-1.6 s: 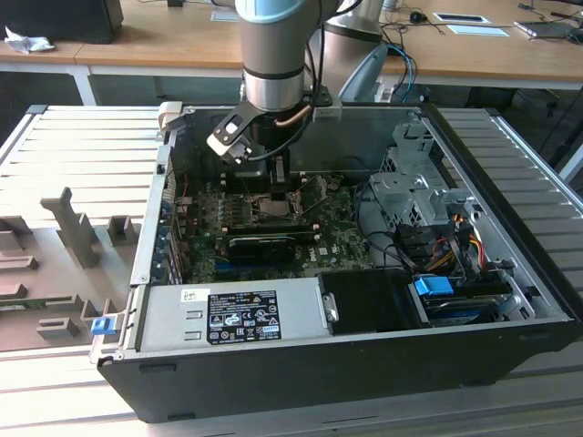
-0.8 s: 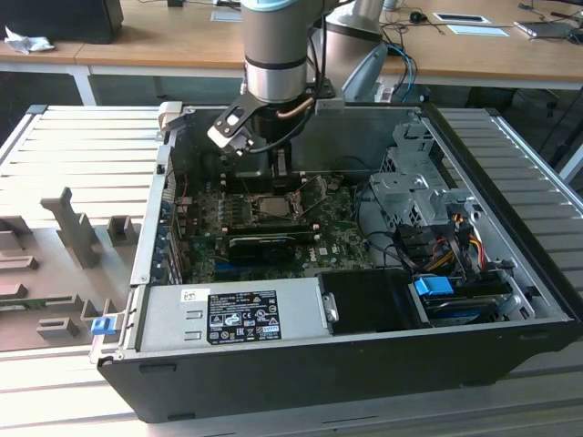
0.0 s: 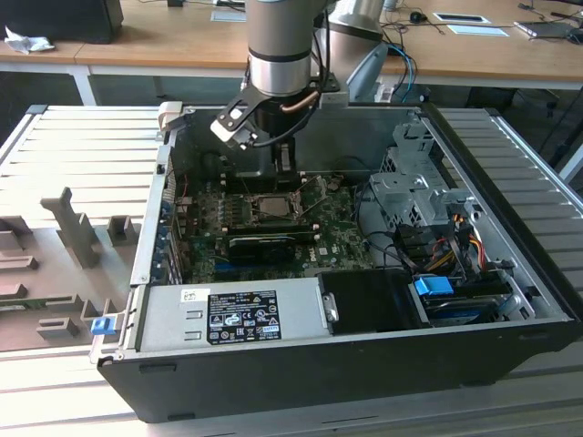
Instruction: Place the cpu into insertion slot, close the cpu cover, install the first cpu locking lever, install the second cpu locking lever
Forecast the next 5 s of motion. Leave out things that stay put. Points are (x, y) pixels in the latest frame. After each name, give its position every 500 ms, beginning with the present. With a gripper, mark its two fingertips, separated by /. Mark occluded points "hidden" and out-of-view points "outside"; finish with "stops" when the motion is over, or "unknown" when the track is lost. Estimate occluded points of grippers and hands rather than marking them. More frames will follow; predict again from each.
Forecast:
gripper: (285, 197)/(285, 196) (290, 196)/(290, 195) (290, 191)/(290, 191) (296, 190)/(296, 190) (298, 187)/(298, 186) (302, 185)/(302, 185) (320, 184)/(320, 184) (326, 184)/(326, 184) (329, 187)/(329, 187) (337, 187)/(337, 187) (340, 190)/(340, 189)

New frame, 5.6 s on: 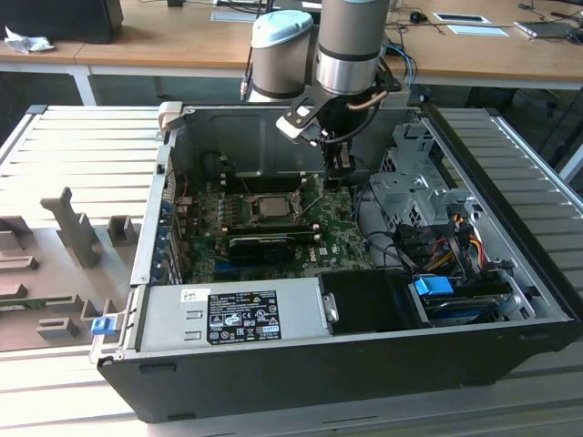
metal CPU socket cover: (309, 194) (307, 193) (305, 193) (303, 192) (299, 191) (292, 194) (274, 207) stops
gripper: (335, 192)/(334, 192) (330, 193)/(330, 192) (326, 193)/(326, 193) (323, 193)/(322, 193) (317, 194)/(317, 193) (312, 194)/(312, 194) (304, 195)/(304, 195) (298, 200)/(298, 200) (295, 201)/(295, 201) (290, 201)/(290, 201) (286, 202)/(285, 201)

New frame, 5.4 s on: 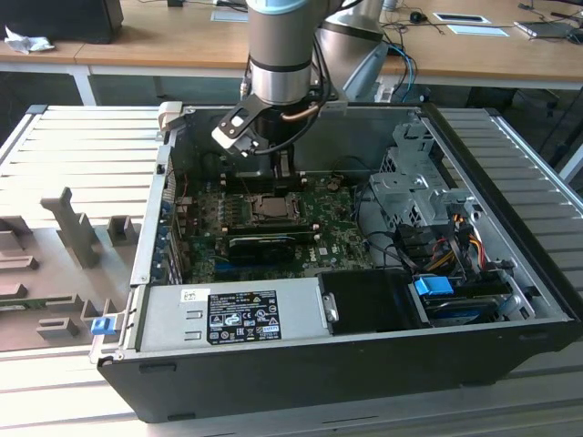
gripper: (282, 202)/(282, 202) (279, 202)/(279, 202) (275, 202)/(275, 202) (275, 200)/(275, 199) (275, 196)/(275, 196) (275, 193)/(275, 193) stops

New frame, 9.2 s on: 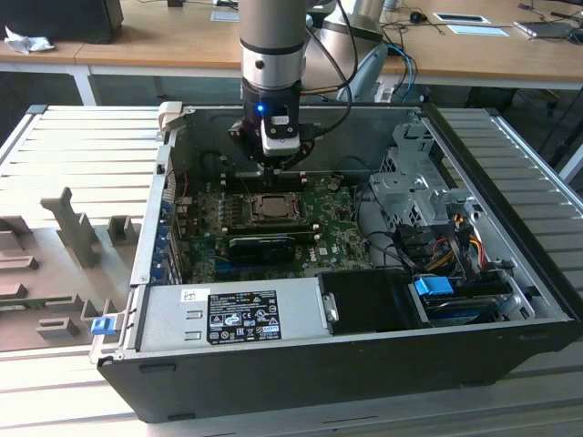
gripper: (271, 190)/(271, 190) (271, 190)/(270, 190) (270, 189)/(270, 189) (270, 189)/(269, 189) (269, 189)/(269, 189) (268, 189)/(268, 189) (255, 190)/(254, 190) (241, 190)/(241, 190) (232, 190)/(231, 190) (228, 183)/(227, 183) (229, 182)/(228, 182)

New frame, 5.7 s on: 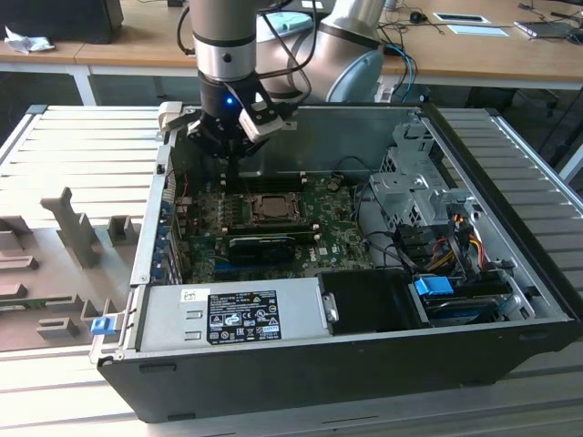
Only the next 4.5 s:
metal CPU locking lever: (244, 181) (246, 181) (247, 180) (249, 179) (250, 179) (251, 179) (255, 181) (260, 183) (264, 185) (269, 187)
gripper: (233, 182)/(233, 182) (237, 182)/(237, 182) (240, 182)/(240, 182) (242, 181)/(242, 181) (244, 181)/(243, 181) (246, 181)/(245, 181) (247, 181)/(247, 181) (251, 181)/(250, 181) (256, 181)/(256, 181) (261, 181)/(261, 181)

